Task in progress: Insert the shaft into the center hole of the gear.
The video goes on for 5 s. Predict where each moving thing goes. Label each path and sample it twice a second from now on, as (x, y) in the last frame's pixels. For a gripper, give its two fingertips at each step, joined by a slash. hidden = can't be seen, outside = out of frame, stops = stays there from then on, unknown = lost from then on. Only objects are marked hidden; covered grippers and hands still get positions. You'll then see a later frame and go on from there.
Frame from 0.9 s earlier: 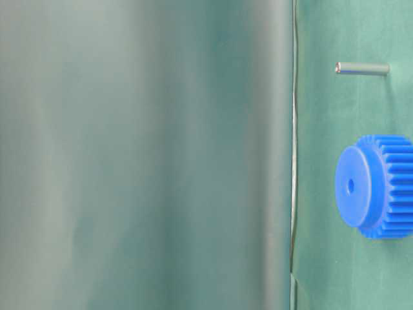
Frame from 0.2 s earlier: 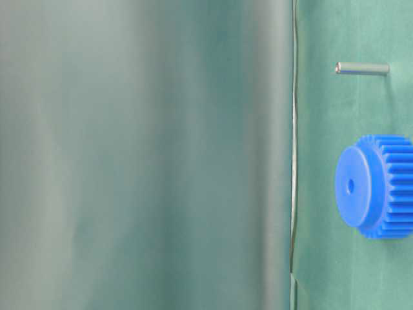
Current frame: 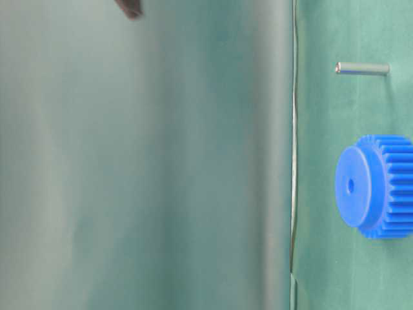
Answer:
silver metal shaft: (362, 68) (362, 68) (362, 68) (360, 68) (357, 65) (305, 69) (261, 80) (267, 158) (302, 176) (323, 181) (323, 183)
black robot gripper: (139, 15)/(131, 16) (274, 72)/(253, 77) (347, 73)/(318, 75) (354, 75)/(340, 75) (350, 71)/(341, 72) (296, 74)/(290, 75) (252, 85)/(247, 85) (257, 164)/(252, 162) (293, 182)/(285, 180) (316, 188)/(308, 186) (316, 192)/(309, 190)

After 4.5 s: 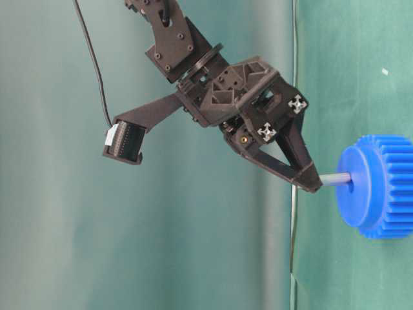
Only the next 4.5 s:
silver metal shaft: (323, 181) (322, 184) (322, 186) (322, 190) (323, 193) (324, 196) (327, 192) (337, 182) (347, 185) (355, 187)
black robot gripper: (316, 189)/(309, 187) (316, 192)/(309, 190) (315, 195)/(308, 193) (316, 199)/(308, 197) (317, 205)/(310, 202) (318, 209)/(310, 205) (322, 201)/(314, 199) (331, 188)/(324, 185) (342, 191)/(334, 189) (350, 194)/(341, 192)

